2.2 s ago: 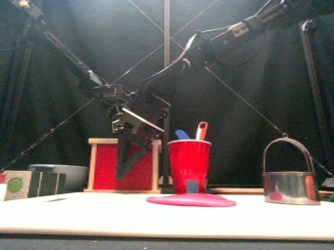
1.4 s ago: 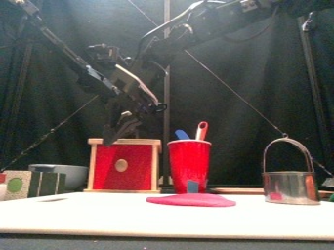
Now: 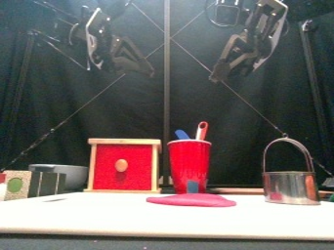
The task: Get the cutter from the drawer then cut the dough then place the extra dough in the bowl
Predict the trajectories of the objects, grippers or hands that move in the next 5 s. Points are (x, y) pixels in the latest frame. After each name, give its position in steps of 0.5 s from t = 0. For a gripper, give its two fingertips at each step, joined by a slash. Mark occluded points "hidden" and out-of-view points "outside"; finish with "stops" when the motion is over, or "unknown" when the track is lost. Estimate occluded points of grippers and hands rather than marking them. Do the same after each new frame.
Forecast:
round metal cutter with handle: (290, 175) (290, 175) (290, 175) (290, 175) (290, 175) (290, 175) (254, 152) (222, 138) (201, 151) (195, 164) (191, 166)
robot's left gripper: (150, 68)/(151, 60) (147, 55)/(147, 40) (148, 65)/(144, 49) (142, 79)/(137, 65) (129, 85)/(125, 73) (122, 91)/(118, 79) (120, 94)/(115, 83) (117, 100)/(113, 89) (113, 107)/(109, 96) (110, 111)/(106, 101) (108, 114)/(104, 104)
robot's right gripper: (216, 70)/(215, 72) (236, 72)/(235, 76) (265, 83)/(258, 105) (291, 95)/(284, 121) (280, 133)/(276, 146) (280, 146)/(279, 155) (262, 132)/(262, 136) (213, 109)/(213, 113) (192, 126)/(191, 130) (188, 136)/(188, 139) (184, 140)/(184, 142)

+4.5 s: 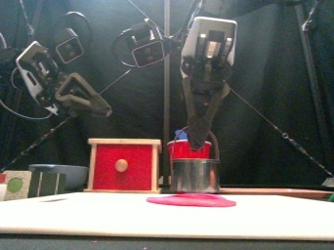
round metal cutter with handle: (195, 164) (191, 166) (186, 167) (184, 168) (182, 167) (184, 166) (190, 167) stops
robot's left gripper: (110, 111)/(106, 101) (108, 114)/(104, 104) (108, 115)/(104, 105) (108, 114)/(104, 105) (108, 115)/(104, 105) (107, 116)/(103, 106) (106, 117)/(103, 107) (105, 118)/(102, 109) (105, 118)/(102, 109) (108, 115)/(105, 105) (117, 99)/(115, 88)
robot's right gripper: (188, 136)/(188, 139) (184, 140)/(184, 142) (179, 137)/(179, 143) (173, 130)/(175, 144) (175, 134)/(177, 145) (179, 138)/(180, 144) (184, 139)/(184, 143) (183, 138)/(183, 143) (183, 136)/(183, 145) (169, 113)/(171, 126) (192, 87)/(189, 108)

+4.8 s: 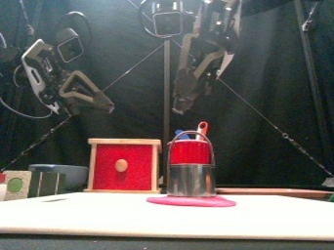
robot's left gripper: (112, 107)/(109, 96) (125, 89)/(123, 77) (140, 85)/(137, 74) (150, 90)/(147, 80) (152, 108)/(145, 89) (162, 123)/(159, 106) (169, 147)/(170, 135) (171, 148)/(171, 137) (173, 146)/(172, 135) (173, 150)/(173, 142) (173, 150)/(173, 144)
robot's right gripper: (176, 85)/(176, 106) (211, 69)/(202, 90) (215, 75)/(205, 95) (225, 81)/(212, 103) (215, 92)/(205, 115) (222, 107)/(209, 129) (221, 116)/(211, 133) (214, 122)/(207, 139) (215, 138)/(209, 153) (213, 140)/(208, 153) (211, 143)/(208, 150)

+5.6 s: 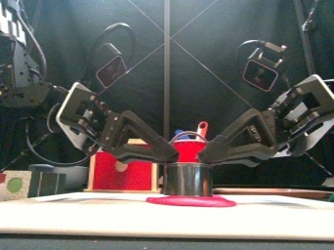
robot's left gripper: (171, 154)/(170, 149) (168, 160)/(166, 156) (166, 164)/(164, 160) (166, 165)/(163, 162) (166, 163)/(163, 159) (165, 163)/(163, 160) (166, 163)/(163, 160) (165, 163)/(163, 161) (165, 164)/(162, 162) (167, 165)/(161, 159) (168, 156)/(162, 147)
robot's right gripper: (211, 147)/(208, 154) (213, 158)/(211, 163) (216, 167)/(214, 171) (221, 179)/(219, 184) (227, 190)/(225, 194) (232, 197)/(230, 200) (233, 198)/(231, 201) (230, 196)/(228, 199) (231, 198)/(229, 201) (224, 188)/(222, 199) (219, 174)/(217, 190)

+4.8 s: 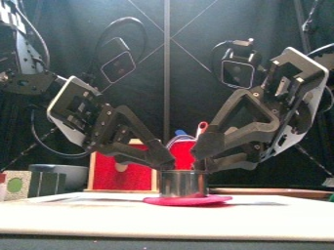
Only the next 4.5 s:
robot's left gripper: (167, 163)/(161, 156) (170, 141)/(164, 130) (171, 141)/(164, 130) (167, 133)/(161, 122) (148, 145)/(141, 139) (154, 165)/(150, 164) (154, 172)/(150, 172) (156, 176)/(152, 176) (158, 178)/(154, 179) (156, 182)/(152, 184)
robot's right gripper: (219, 178)/(218, 192) (217, 165)/(215, 183) (202, 136)/(201, 160) (189, 130)/(190, 152) (187, 130)/(187, 152) (182, 124)/(183, 147) (182, 128)/(184, 151) (182, 133)/(184, 154) (182, 140)/(183, 151) (181, 139)/(182, 149)

